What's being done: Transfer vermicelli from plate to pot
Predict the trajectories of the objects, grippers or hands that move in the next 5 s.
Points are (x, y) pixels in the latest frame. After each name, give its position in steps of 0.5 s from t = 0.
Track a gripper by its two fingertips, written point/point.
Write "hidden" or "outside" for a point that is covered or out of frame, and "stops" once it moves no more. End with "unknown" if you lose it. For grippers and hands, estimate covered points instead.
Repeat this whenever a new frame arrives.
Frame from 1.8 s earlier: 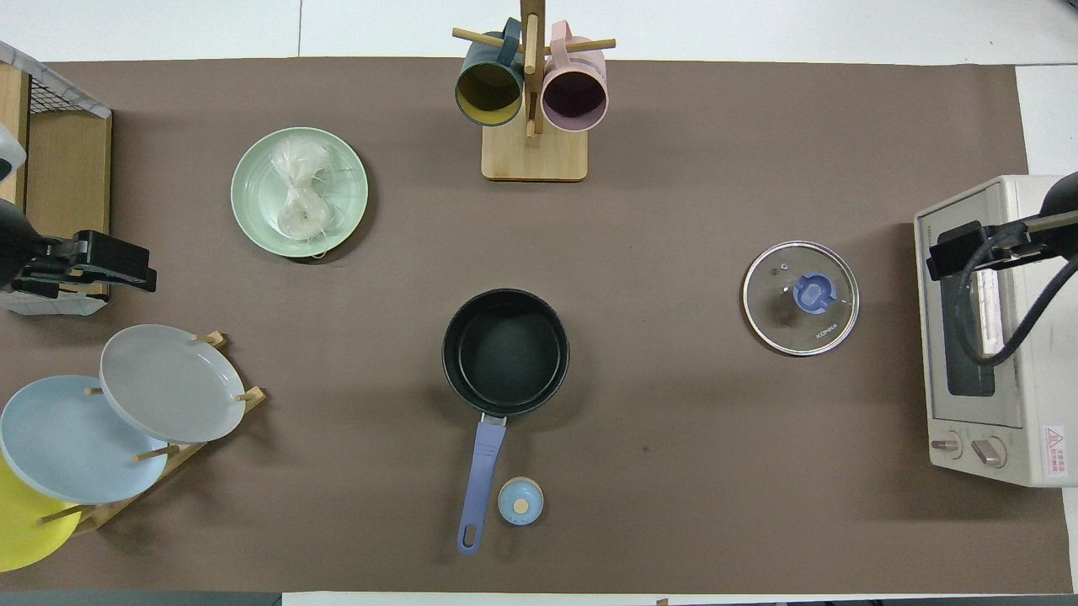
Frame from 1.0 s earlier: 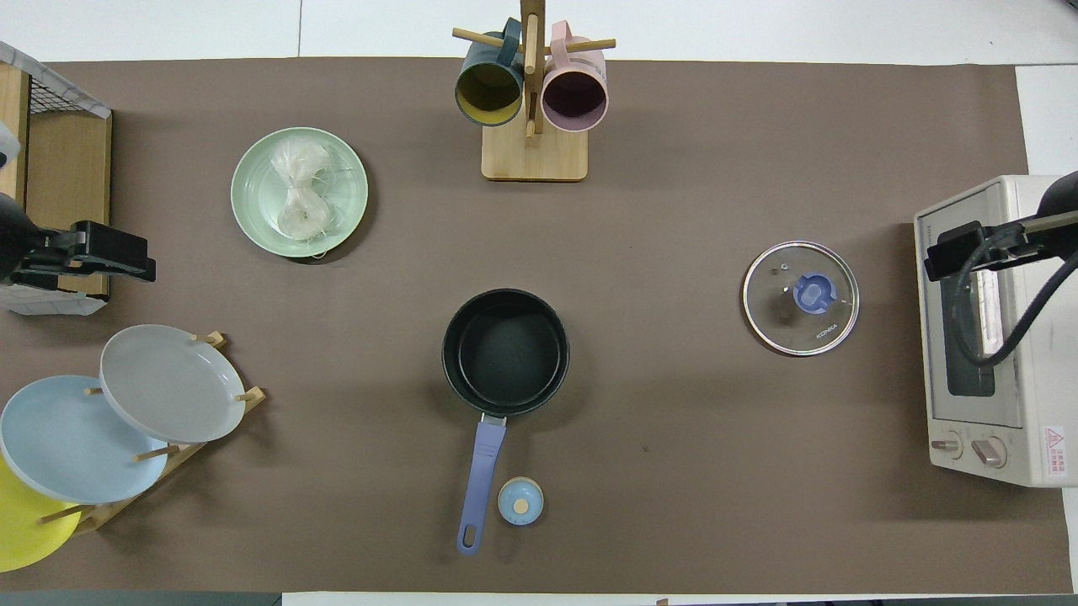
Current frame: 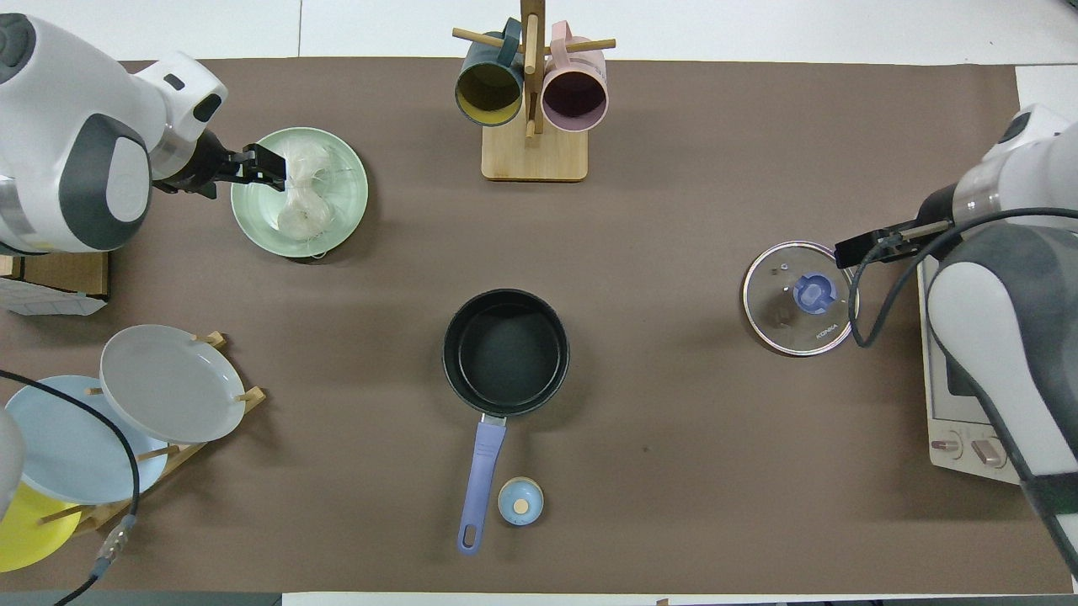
white vermicelli bundle: (302, 189) (302, 189) (302, 194) (299, 192) (302, 190) (362, 216) (501, 327) (516, 367) (510, 362) (506, 357) (504, 353)
glass lid with blue knob: (800, 298) (800, 298) (800, 298) (800, 298) (800, 298) (801, 298) (804, 296) (796, 287) (767, 277) (724, 279) (653, 290)
robot's left gripper: (273, 183)/(209, 191) (316, 171)/(257, 172) (322, 184)/(269, 184) (305, 186)/(285, 185) (300, 175)/(286, 175) (359, 193)/(341, 197) (509, 319)/(490, 322) (514, 349)/(498, 351) (508, 340)/(493, 342) (503, 315)/(447, 325) (280, 233)/(203, 247)
robot's right gripper: (915, 244)/(843, 259) (845, 239)/(783, 257) (826, 262)/(772, 287) (841, 269)/(787, 292) (841, 276)/(789, 298) (834, 279)/(790, 297) (829, 281)/(792, 297) (838, 263)/(800, 280) (798, 257)/(753, 272) (752, 255)/(704, 267) (645, 281)/(594, 286)

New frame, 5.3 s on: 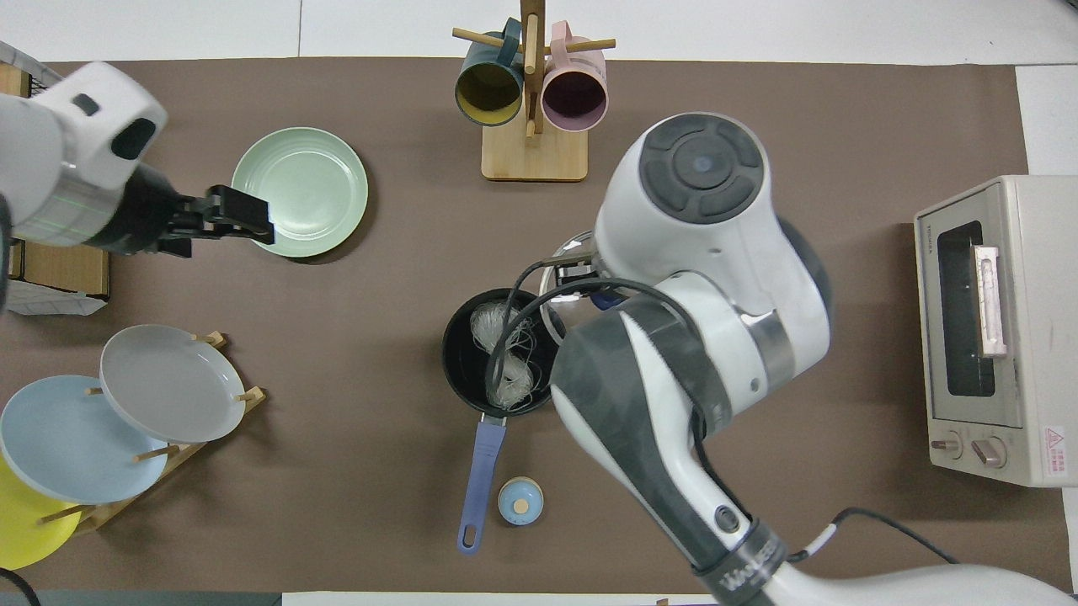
glass lid with blue knob: (605, 296) (520, 322) hidden hidden hidden hidden hidden (505, 352) stops
robot's left gripper: (191, 226)/(108, 240) (163, 261)/(70, 272) (183, 278)/(93, 286) (175, 293)/(85, 298) (176, 294)/(86, 297) (171, 292)/(82, 296) (166, 291)/(75, 295) (162, 290)/(72, 294) (153, 290)/(61, 294) stops
robot's right gripper: (579, 302)/(528, 307) (542, 313)/(493, 318) (530, 330)/(482, 335) (536, 339)/(490, 344) (530, 340)/(483, 346) (529, 344)/(482, 350) (537, 339)/(475, 347) (608, 265)/(537, 266) (759, 226)/(679, 225) (885, 231)/(795, 229) (985, 254)/(889, 254)

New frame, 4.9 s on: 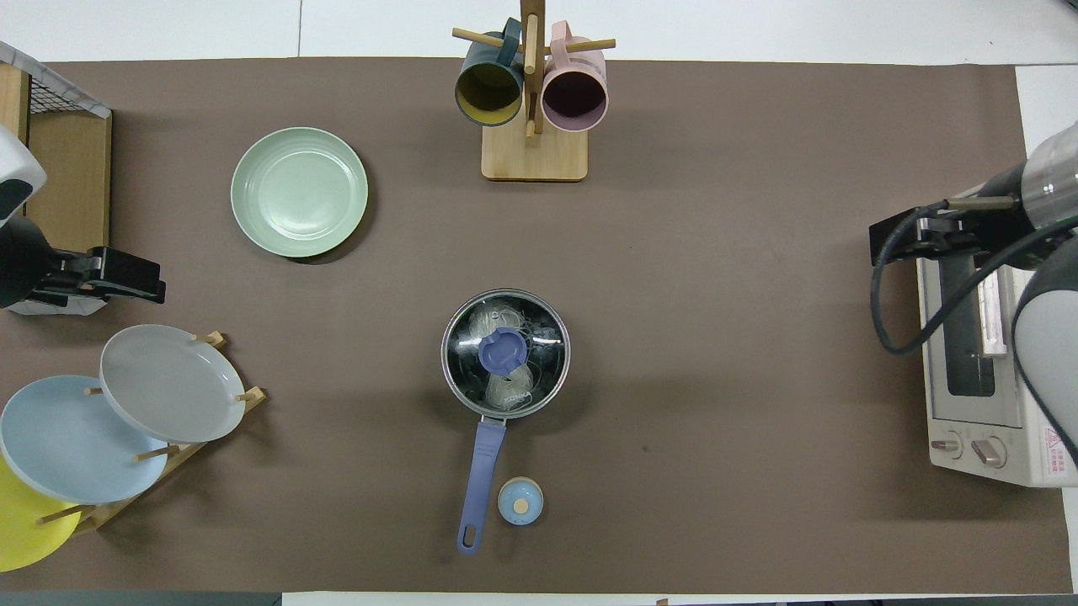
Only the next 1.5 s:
robot's right gripper: (974, 255)/(878, 254) (1013, 265)/(913, 270) (1030, 277)/(930, 279) (1046, 278)/(946, 278)

